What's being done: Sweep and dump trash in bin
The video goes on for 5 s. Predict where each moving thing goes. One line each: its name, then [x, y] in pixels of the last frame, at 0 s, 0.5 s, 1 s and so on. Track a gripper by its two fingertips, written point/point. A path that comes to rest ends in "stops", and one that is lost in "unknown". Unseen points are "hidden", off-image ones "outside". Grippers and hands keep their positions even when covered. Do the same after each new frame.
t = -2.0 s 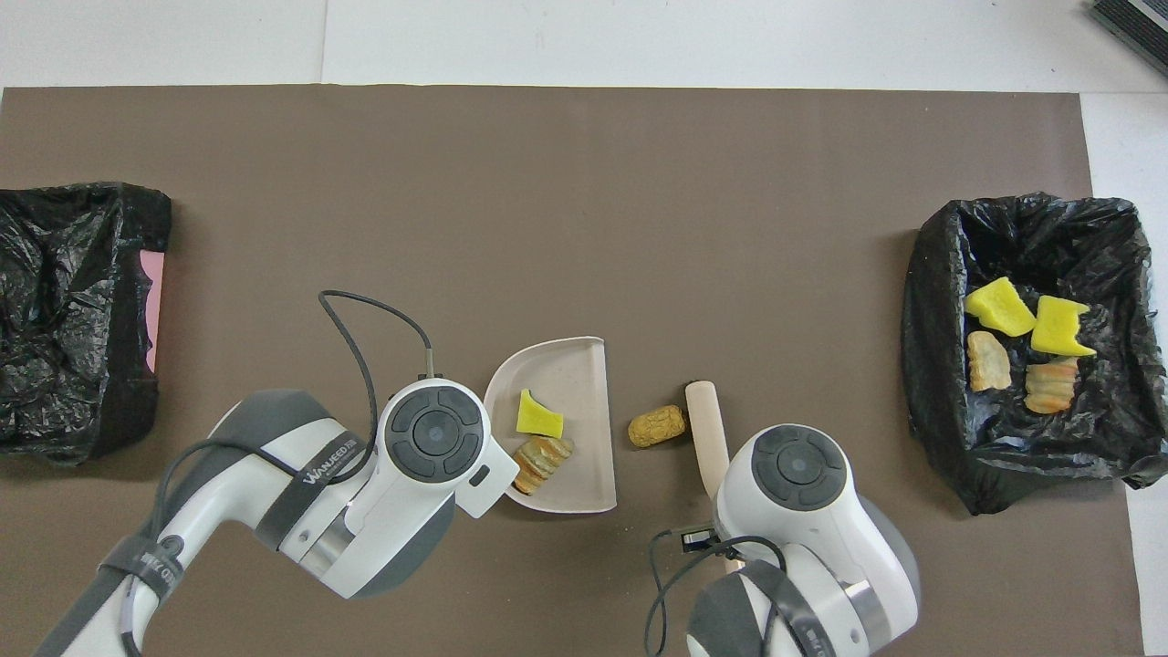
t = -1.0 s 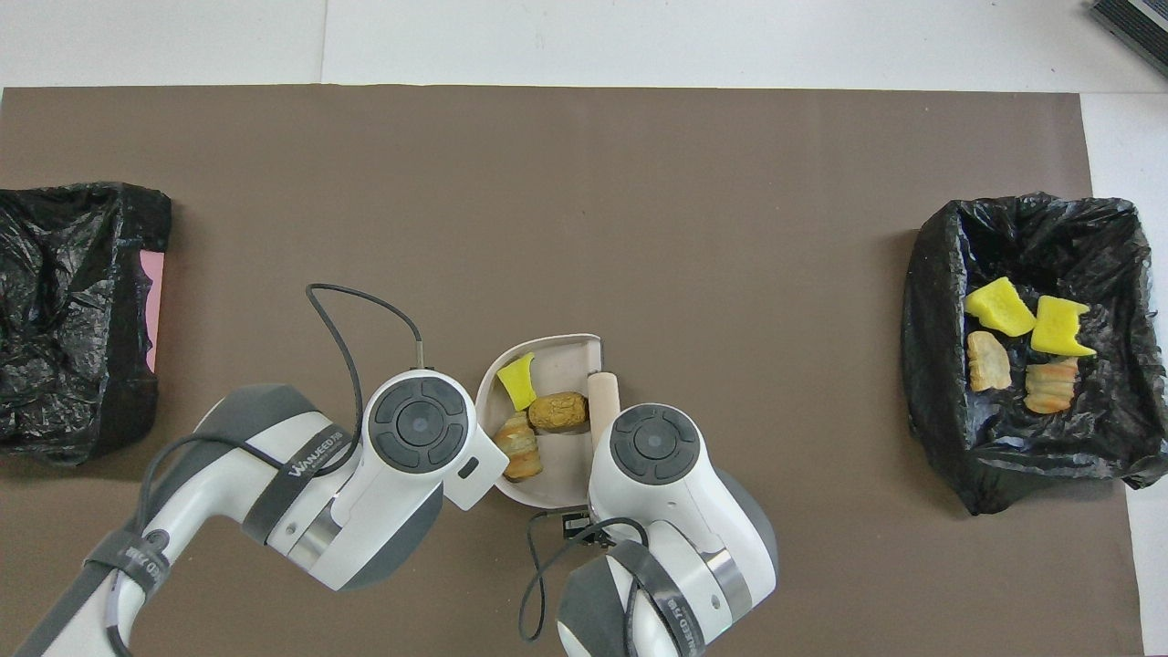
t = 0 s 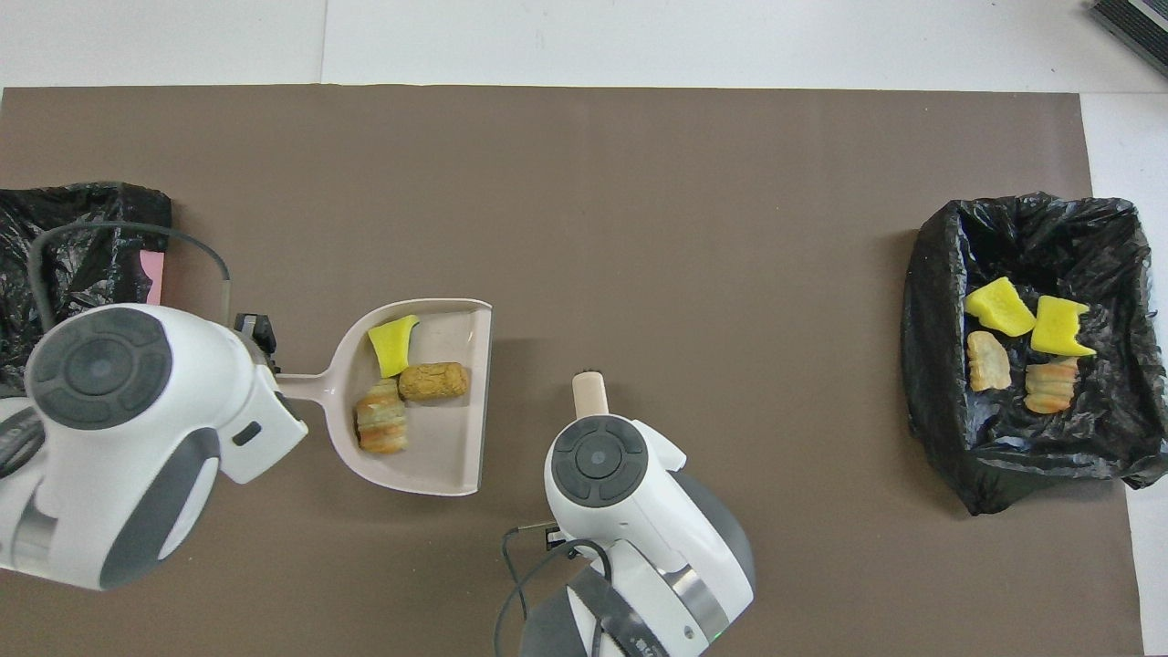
beige dustpan: [400, 394] [223, 365] [43, 335] [5, 357] [2, 398] hidden hidden [89, 301] [242, 258] [383, 237] [480, 225]
beige hand brush: [597, 484] [549, 507] [533, 507] stops
brown nugget: [433, 380] [263, 351] [64, 323] [4, 312] hidden [52, 369] [55, 367] hidden hidden hidden [55, 367]
yellow sponge scrap: [391, 343] [218, 313] [18, 292] hidden hidden hidden hidden hidden hidden hidden hidden
striped bread piece: [381, 418] [211, 396] [26, 378] hidden hidden [15, 398] [20, 398] [20, 398] hidden hidden [20, 398]
robot's left gripper: [262, 395]/[264, 369] [66, 380]/[67, 351] outside outside outside outside outside outside [152, 357]/[128, 339] [338, 347]/[312, 339] [481, 323]/[457, 320]
robot's right gripper: [621, 543]/[602, 545] [568, 565]/[549, 566] [550, 564]/[520, 565] [581, 549]/[505, 551] [673, 488]/[590, 483] [790, 392]/[705, 397] [923, 328]/[831, 340] [1019, 302]/[925, 321] [1110, 289]/[1012, 302] [1155, 287]/[1053, 289] [1149, 285]/[1047, 285]

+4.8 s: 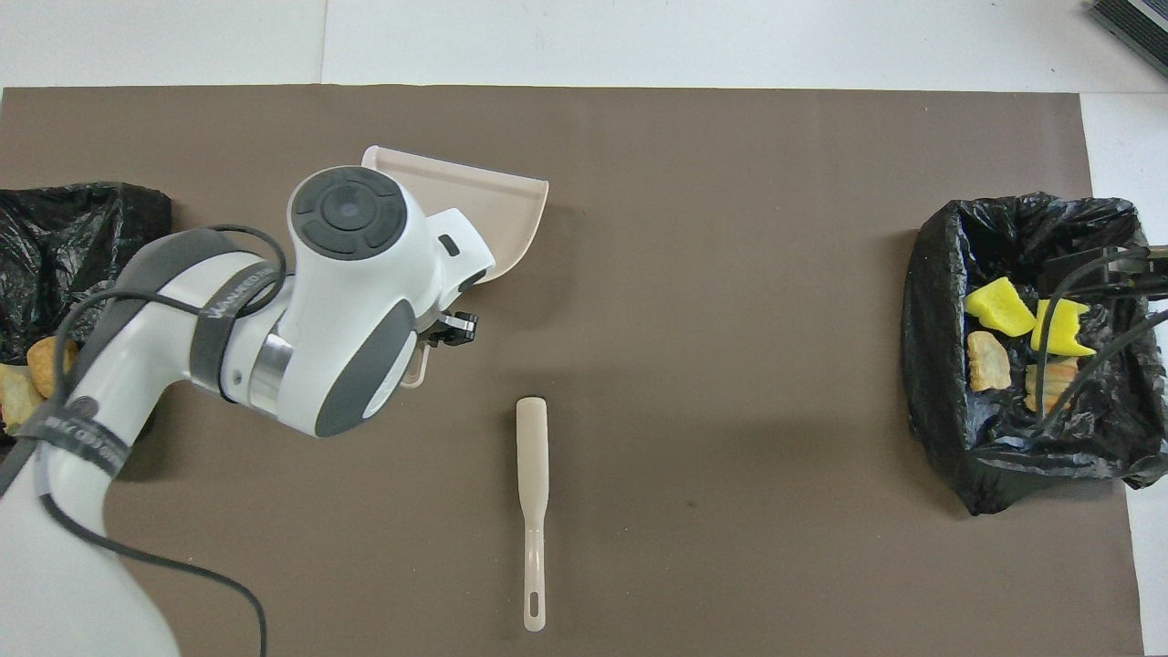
beige dustpan: [451, 230] [510, 222] [530, 229] [535, 237] stops
robot's left gripper: [426, 335]/[402, 330] [509, 315]/[486, 314] [535, 311]/[513, 311] [550, 314]/[502, 314] [497, 289]/[419, 290] [307, 280]/[213, 276] [84, 317]/outside [38, 342]/outside [46, 340]/outside [66, 342]/outside [80, 349]/outside
robot's right gripper: [1149, 285]/[1046, 285] [1149, 285]/[1047, 285] [1149, 285]/[1047, 285] [1149, 285]/[1047, 285] [1149, 285]/[1047, 285] outside/[1072, 291] [1161, 326]/[1058, 322] [1142, 318]/[1038, 319] [1147, 317]/[1041, 319] [1126, 320]/[1026, 319] [1126, 320]/[1026, 319]

